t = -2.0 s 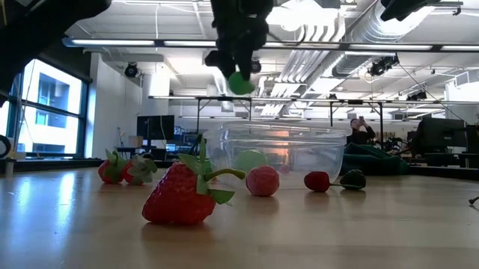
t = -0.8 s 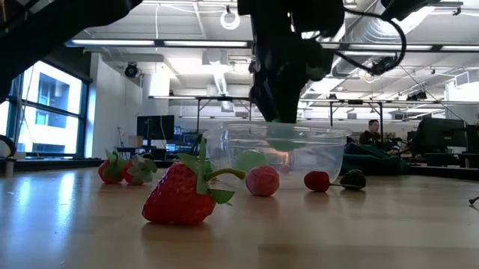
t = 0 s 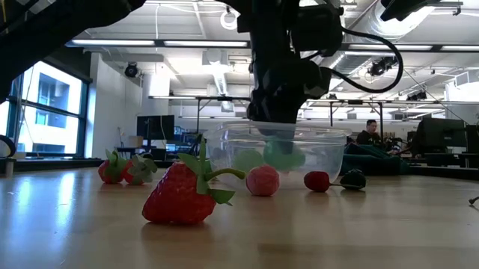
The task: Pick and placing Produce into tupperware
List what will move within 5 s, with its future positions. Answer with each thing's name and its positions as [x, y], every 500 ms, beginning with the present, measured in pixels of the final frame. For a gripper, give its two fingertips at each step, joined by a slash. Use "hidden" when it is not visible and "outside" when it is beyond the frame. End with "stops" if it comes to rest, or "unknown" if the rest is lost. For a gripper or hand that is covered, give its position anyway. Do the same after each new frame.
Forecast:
green lime: [284, 155] [290, 159] stops
robot's left gripper: [276, 153]/[285, 150] [281, 153]/[290, 149] [281, 152]/[292, 149] [272, 133]/[281, 127] [232, 103]/[242, 93] [206, 119]/[217, 112] [196, 135]/[208, 131] [199, 154]/[212, 151] [207, 158]/[217, 157] [208, 158]/[218, 158] [203, 169]/[214, 170]

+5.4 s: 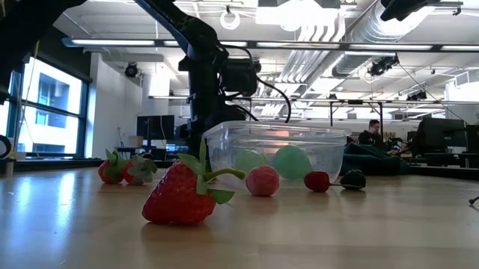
green lime: [292, 162] [292, 162] [292, 162] [292, 162] [292, 162] [299, 162] [307, 162] [316, 162] stops
long green vegetable: hidden hidden hidden hidden [251, 72] [256, 96] [264, 127] [271, 158] [272, 162] [272, 166] [272, 167]
robot's left gripper: [205, 169]/[214, 169] [207, 169]/[213, 169] [203, 166]/[209, 166] [212, 108]/[218, 106] [243, 71]/[249, 66] [268, 124]/[274, 122] [270, 139]/[276, 137] [271, 144]/[278, 142] [267, 140]/[275, 138] [235, 88]/[234, 82] [215, 74]/[211, 70]

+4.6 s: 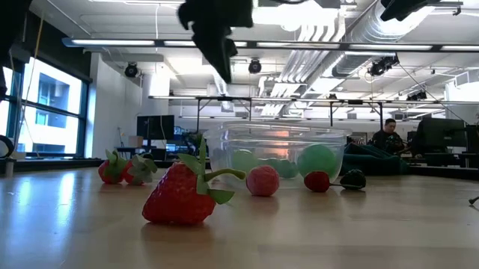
robot's left gripper: [227, 81]/[224, 76] [215, 74]/[211, 72] [194, 79]/[189, 76] [175, 84]/[169, 81] [161, 92]/[156, 89] [144, 135]/[145, 134] [146, 157]/[145, 156] [152, 157]/[151, 156] [144, 173]/[143, 174] stops

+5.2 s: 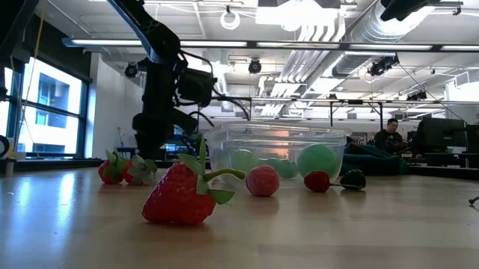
red strawberry: [148, 169] [170, 143] [233, 55] [268, 55] [267, 119] [263, 143] [261, 146] [261, 146] [263, 149] [266, 155] [270, 162]
robot's left gripper: [150, 171]/[150, 172] [171, 148]/[170, 147] [240, 60]/[237, 56] [280, 42]/[275, 37] [277, 128]/[270, 127] [270, 149]/[263, 148] [267, 150]/[259, 149] [266, 151]/[258, 150] [267, 151]/[257, 150] [263, 146]/[250, 142] [250, 80]/[240, 74]

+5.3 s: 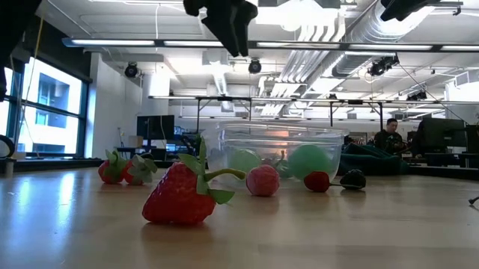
robot's left gripper: [243, 56]/[235, 56] [230, 78]/[222, 75] [220, 132]/[215, 131] [229, 135]/[220, 137] [230, 151]/[215, 153] [230, 153]/[216, 155] [227, 163]/[213, 165] [224, 168]/[211, 171] [214, 166]/[201, 167] [211, 165]/[198, 167] [209, 169]/[195, 171]

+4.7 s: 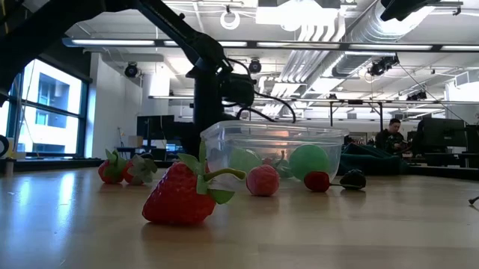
small pinkish-red fruit: [203, 167] [203, 167] [203, 167] [204, 161] [219, 129] [254, 73] [258, 101] [248, 140] [246, 143] hidden hidden
robot's left gripper: [209, 168]/[196, 169] [209, 169]/[195, 171] [207, 170]/[197, 171] [206, 170]/[199, 171] [219, 127]/[214, 126] [260, 51]/[254, 50] [272, 109]/[264, 110] [253, 149]/[243, 149] [253, 149]/[243, 149] [256, 149]/[239, 149] [251, 120]/[234, 117]

